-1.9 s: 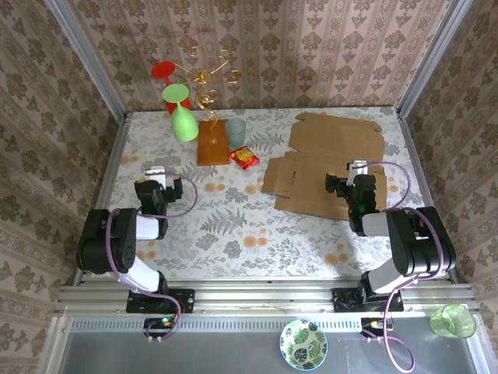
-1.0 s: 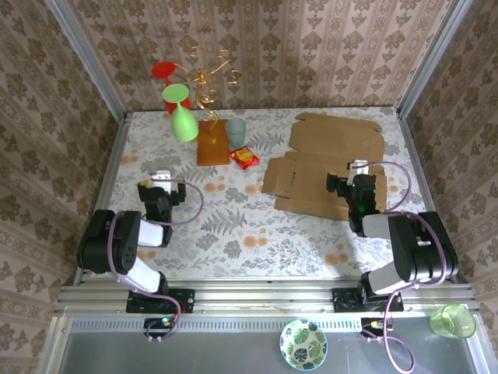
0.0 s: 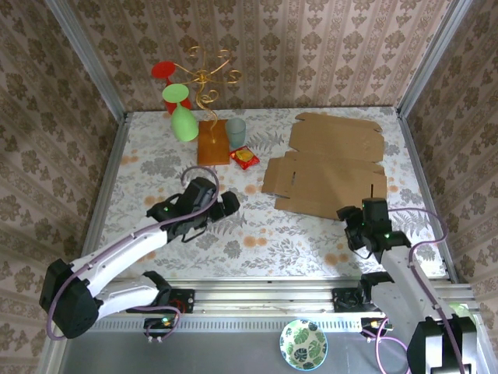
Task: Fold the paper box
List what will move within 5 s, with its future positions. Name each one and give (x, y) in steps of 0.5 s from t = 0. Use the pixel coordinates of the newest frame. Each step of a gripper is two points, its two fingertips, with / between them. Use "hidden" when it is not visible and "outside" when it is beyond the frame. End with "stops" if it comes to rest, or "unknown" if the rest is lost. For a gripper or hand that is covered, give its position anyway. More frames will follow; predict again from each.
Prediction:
brown cardboard box: (331, 168) (331, 168) (329, 160) (330, 150) (327, 132) (330, 137) (334, 148) (338, 158) (340, 160) (340, 156) (339, 148)
robot's left gripper: (209, 214)/(233, 202) (217, 221)/(237, 208) (219, 220)/(236, 207) (224, 197)/(240, 180) (224, 161)/(239, 148) (202, 154)/(215, 145) (225, 173)/(238, 165) (240, 183)/(251, 174) (237, 184)/(247, 175) stops
robot's right gripper: (340, 215)/(346, 233) (342, 210)/(343, 225) (341, 209)/(341, 209) (351, 166)/(351, 166) (363, 123)/(363, 123) (392, 76)/(392, 76) (342, 174)/(343, 185) (348, 195)/(346, 212) (353, 202)/(350, 218) (352, 193)/(351, 202) (356, 184)/(356, 184)

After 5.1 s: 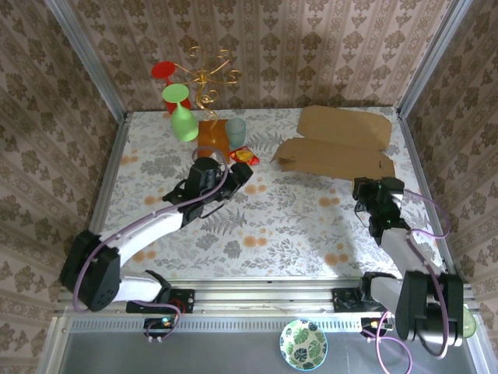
brown cardboard box: (338, 146) (331, 150) (329, 150) (327, 150) (322, 151) (321, 152) (321, 148) (319, 146) (317, 143) (322, 129) (314, 160)
robot's left gripper: (241, 181)/(251, 171) (261, 178)/(268, 160) (266, 179)/(265, 160) (259, 177)/(261, 157) (274, 179)/(277, 158) (288, 156)/(288, 150) (290, 148)/(290, 148) (288, 149)/(288, 148) (284, 150)/(284, 147) (206, 123)/(208, 112) (207, 150)/(212, 139)
robot's right gripper: (354, 180)/(354, 180) (350, 183)/(350, 183) (349, 178)/(349, 178) (349, 179)/(349, 179) (345, 171)/(345, 171) (345, 169)/(345, 169) (344, 157)/(340, 169) (340, 149)/(337, 160) (334, 150)/(334, 151) (349, 101)/(349, 101) (344, 101)/(344, 101)

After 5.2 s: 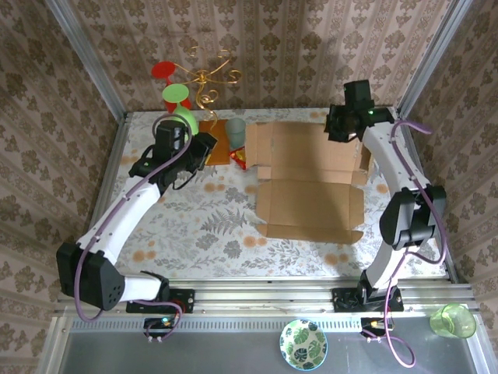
brown cardboard box: (309, 178) (308, 173) (307, 168) (304, 174) (307, 178) (310, 176) (311, 176) (310, 176) (306, 180) (302, 189) (302, 196)
robot's left gripper: (209, 153)/(215, 143) (240, 117)/(247, 107) (263, 124)/(274, 116) (269, 127)/(278, 119) (265, 139)/(273, 130) (222, 170)/(224, 168) (244, 174)/(247, 169) (255, 168)/(259, 162) (262, 174)/(267, 168) (249, 190)/(255, 184) (235, 199)/(241, 193)
robot's right gripper: (326, 124)/(326, 124) (326, 120)/(326, 121) (327, 124)/(327, 124) (323, 129)/(323, 129) (323, 133)/(323, 134) (333, 131)/(332, 131) (339, 129)/(339, 130) (339, 131)/(339, 131) (337, 134)/(337, 134) (322, 141)/(322, 141) (315, 144)/(315, 145)

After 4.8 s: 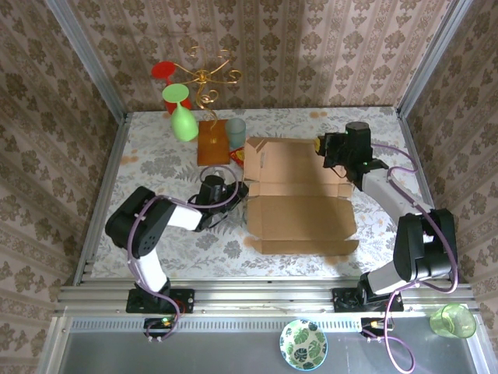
brown cardboard box: (300, 195) (306, 197) (310, 200) (313, 201) (314, 201) (318, 202) (321, 201) (318, 198) (317, 196) (315, 194) (310, 190)
robot's left gripper: (241, 194)/(247, 188) (226, 197)/(233, 190) (222, 185)/(227, 181) (235, 182)/(241, 184) (248, 183)/(253, 188) (255, 181)/(260, 186) (265, 181)/(270, 187) (264, 176)/(271, 183) (264, 174)/(273, 182) (264, 173)/(274, 180) (260, 171)/(271, 178)
robot's right gripper: (316, 141)/(316, 141) (315, 145)/(315, 145) (315, 152)/(315, 152) (315, 152)/(315, 152) (314, 151)/(314, 151) (313, 150)/(313, 150) (313, 149)/(313, 149) (310, 147)/(310, 147) (310, 146)/(310, 146) (310, 145)/(310, 145) (306, 144)/(306, 144)

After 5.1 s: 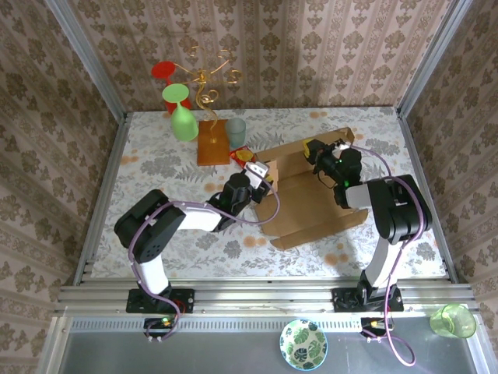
brown cardboard box: (308, 189) (304, 187) (304, 187) (301, 186) (294, 188) (268, 194) (260, 196) stops
robot's left gripper: (257, 170)/(269, 177) (252, 170)/(265, 176) (254, 170)/(263, 174) (252, 166)/(254, 166) (250, 164)/(251, 165) (224, 164)/(225, 164) (215, 160)/(216, 160) (216, 163)/(218, 163) stops
robot's right gripper: (303, 142)/(303, 142) (300, 142)/(300, 142) (300, 142)/(300, 142) (300, 141)/(300, 141) (297, 138)/(295, 146) (316, 127)/(315, 142) (330, 130)/(336, 144) (327, 136)/(334, 147) (313, 146)/(319, 156) (305, 149)/(312, 160) (304, 149)/(304, 149)

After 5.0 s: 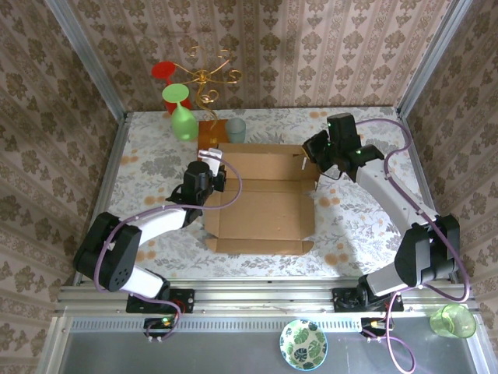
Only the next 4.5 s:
robot's right gripper: (304, 149)/(304, 149) (318, 148)/(321, 158) (317, 171)/(319, 176) (323, 174)/(327, 183) (315, 175)/(320, 184) (304, 174)/(308, 182) (297, 178)/(301, 185) (291, 175)/(297, 182) (299, 155)/(307, 161) (345, 146)/(352, 151)

